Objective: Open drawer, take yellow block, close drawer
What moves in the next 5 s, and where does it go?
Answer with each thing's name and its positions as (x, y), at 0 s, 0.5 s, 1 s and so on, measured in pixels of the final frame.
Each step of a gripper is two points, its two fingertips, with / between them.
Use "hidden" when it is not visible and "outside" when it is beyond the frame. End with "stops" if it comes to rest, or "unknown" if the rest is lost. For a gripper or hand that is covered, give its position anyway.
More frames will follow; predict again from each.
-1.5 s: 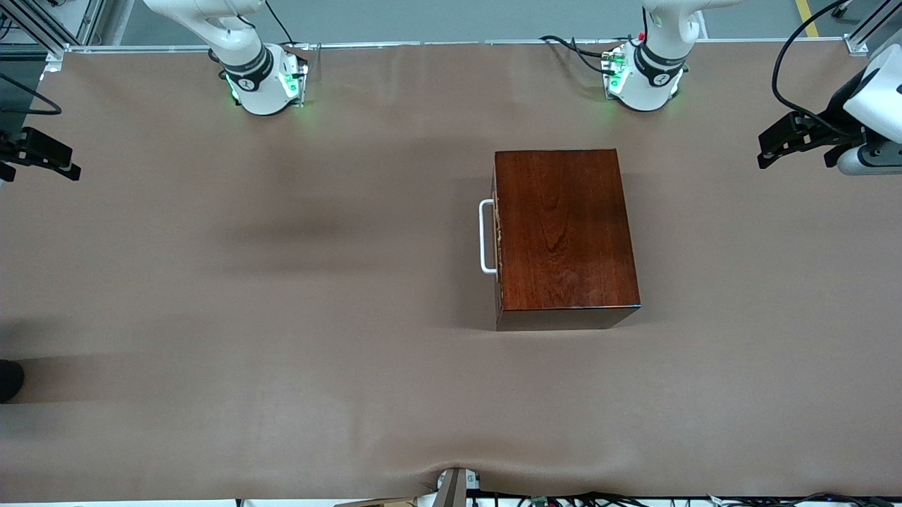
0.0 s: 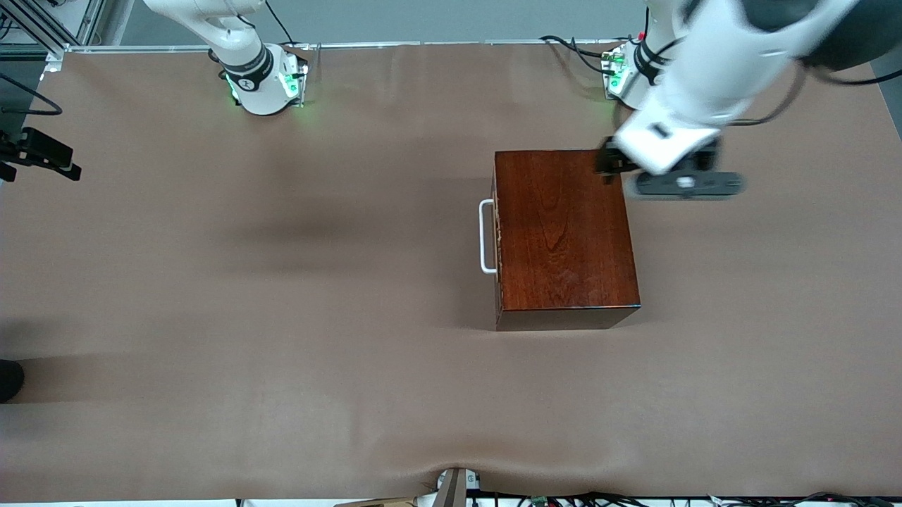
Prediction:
wooden drawer with white handle: (551, 238) (551, 238) (551, 238) (551, 238) (551, 238) (550, 238) (549, 238) (544, 238) (536, 238) (531, 238) (528, 238)
robot's left gripper: (606, 180)/(664, 180) (479, 197)/(529, 196) (441, 218)/(483, 214) (449, 235)/(488, 231) (448, 242)/(485, 239) (447, 243)/(484, 240) (445, 246)/(482, 242) (440, 248)/(477, 243) (431, 247)/(469, 242) (424, 248)/(461, 241) (423, 249)/(461, 241)

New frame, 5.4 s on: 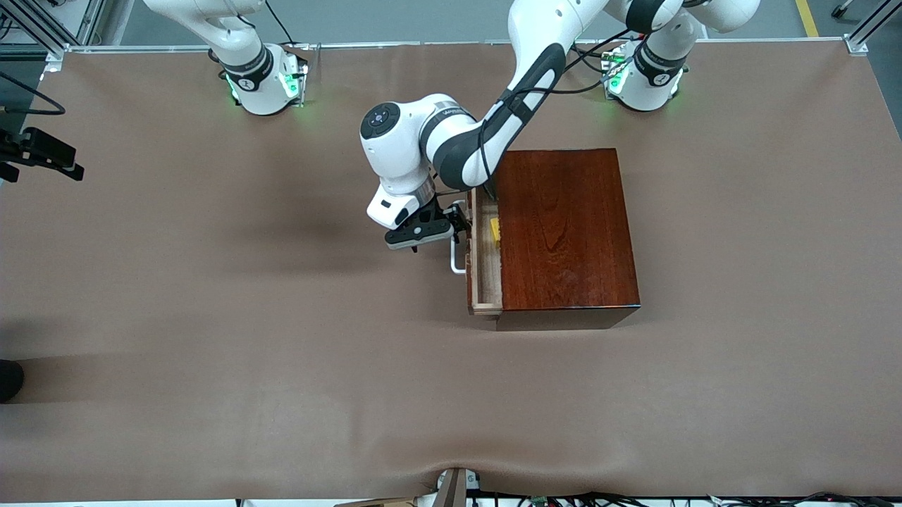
wooden drawer with white handle: (521, 238) (513, 238) (507, 239) (496, 239) (489, 239) stops
yellow block: (503, 230) (495, 231) (489, 231) (479, 231) (471, 231) (466, 232) stops
robot's left gripper: (416, 249)/(454, 240) (407, 246)/(445, 236) (402, 247)/(440, 236) (392, 247)/(431, 236) (380, 246)/(419, 236) (372, 249)/(412, 239) (404, 259)/(448, 245) (564, 271)/(619, 254) (692, 262)/(752, 256) (730, 222)/(791, 219) (739, 204)/(801, 203)
robot's right gripper: (19, 176)/(80, 175) (19, 176)/(79, 175) (18, 176)/(79, 175) (18, 176)/(79, 175) (18, 176)/(79, 175) (18, 176)/(78, 175) (19, 180)/(79, 179) (28, 207)/(86, 206) (20, 207)/(79, 209) (61, 189)/(115, 204) (129, 187)/(172, 213)

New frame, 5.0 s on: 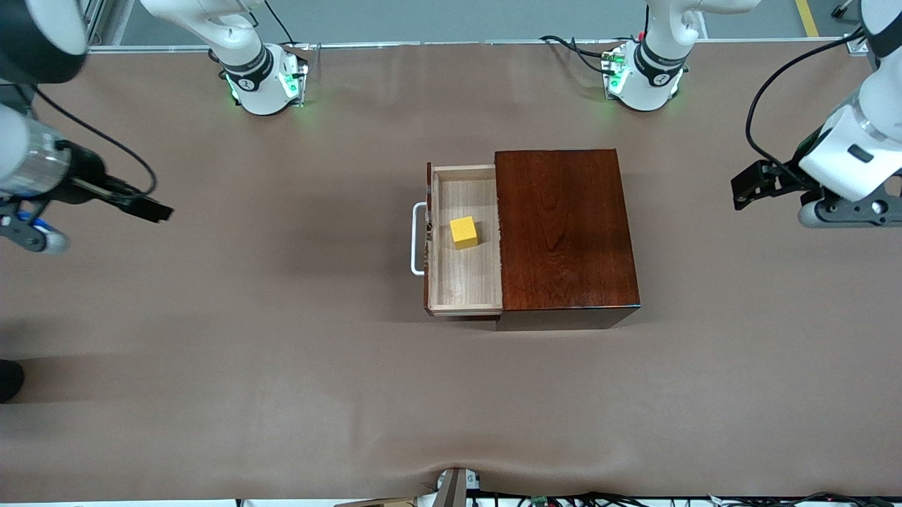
robot's left gripper: (738, 206)/(800, 205) (756, 188)/(819, 188) (755, 181)/(817, 182) (760, 178)/(823, 178) stops
robot's right gripper: (123, 188)/(167, 213) (210, 181)/(246, 215) (300, 183)/(327, 224) (353, 189)/(372, 231) (402, 193)/(415, 235) (422, 198)/(435, 238) (440, 206)/(455, 244) (454, 207)/(468, 242) (454, 214)/(470, 247) (462, 222)/(471, 241) (465, 221)/(473, 241)

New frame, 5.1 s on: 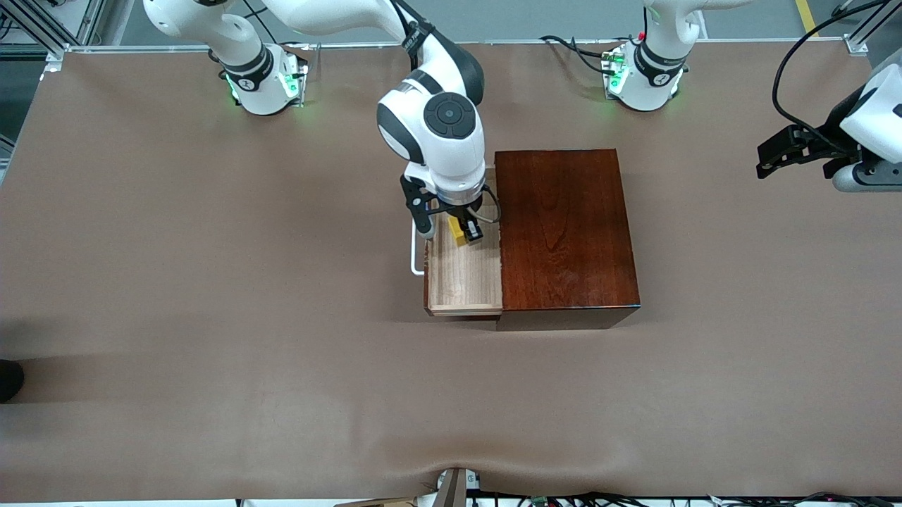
yellow block: (462, 230) (421, 232) (379, 234) (337, 236) (277, 224) (212, 242) (196, 253) (188, 250) (184, 255) (192, 255) (197, 255)
robot's left gripper: (761, 173)/(822, 173) (761, 173)/(823, 173) (760, 174)/(822, 174) (752, 174)/(813, 173) (691, 180)/(749, 173) (601, 197)/(654, 184) (521, 209)/(569, 190) (457, 222)/(499, 199) (411, 231)/(448, 206) (382, 230)/(415, 205) (375, 237)/(406, 211)
robot's right gripper: (461, 219)/(469, 240) (437, 225)/(447, 247) (393, 221)/(407, 242) (334, 223)/(352, 242) (269, 214)/(292, 230) (197, 235)/(220, 245) (183, 248)/(206, 254) (175, 247)/(197, 250) (174, 249)/(196, 251) (178, 251)/(199, 252) (187, 253)/(207, 254)

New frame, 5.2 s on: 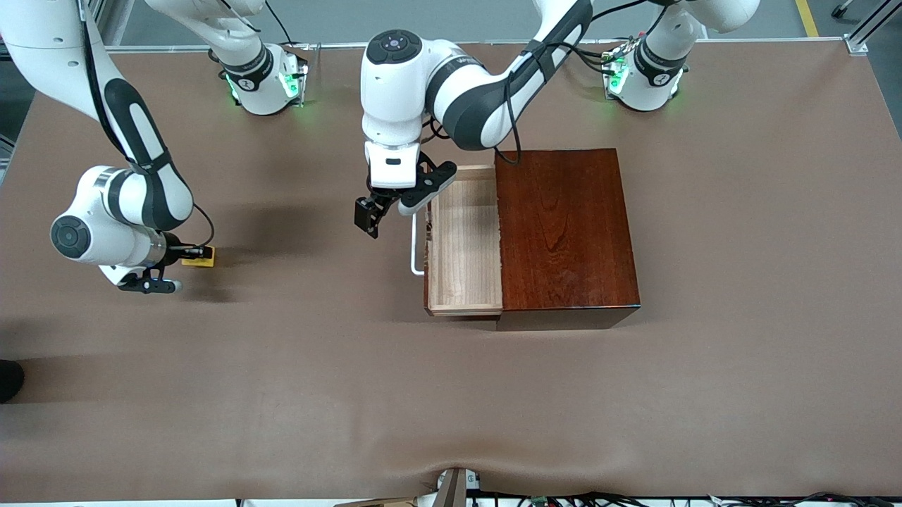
wooden drawer with white handle: (482, 239) (482, 239) (482, 239) (485, 240) (497, 241) (517, 241) (533, 240) (544, 238) stops
robot's left gripper: (372, 235)/(403, 210) (354, 235)/(385, 212) (355, 243)/(384, 221) (374, 252)/(399, 227) (390, 260)/(413, 232) (418, 264)/(438, 232) (437, 262)/(455, 229) (450, 260)/(467, 226) (458, 263)/(474, 228) (456, 264)/(474, 230) (490, 287)/(517, 249)
robot's right gripper: (187, 253)/(207, 254) (187, 253)/(208, 254) (161, 254)/(198, 255) (114, 254)/(157, 254) (74, 238)/(126, 235) (41, 182)/(103, 175) (37, 174)/(98, 168) (25, 179)/(86, 174) stops

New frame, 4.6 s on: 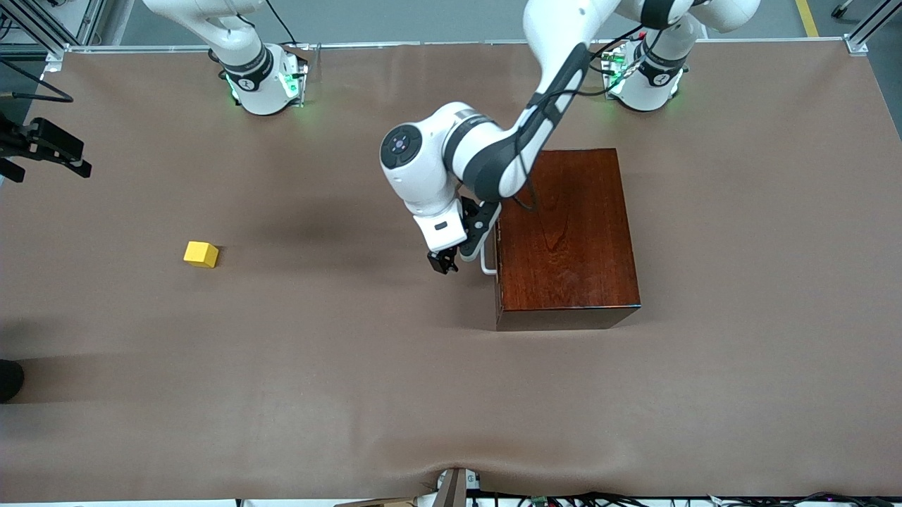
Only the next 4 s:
robot's left gripper: (454, 268)/(473, 233) (520, 289)/(549, 251) (634, 278)/(678, 247) (722, 237)/(779, 222) (755, 191)/(815, 183) (773, 173)/(835, 172) (778, 170)/(840, 170) (775, 167)/(838, 167) (783, 167)/(847, 167)

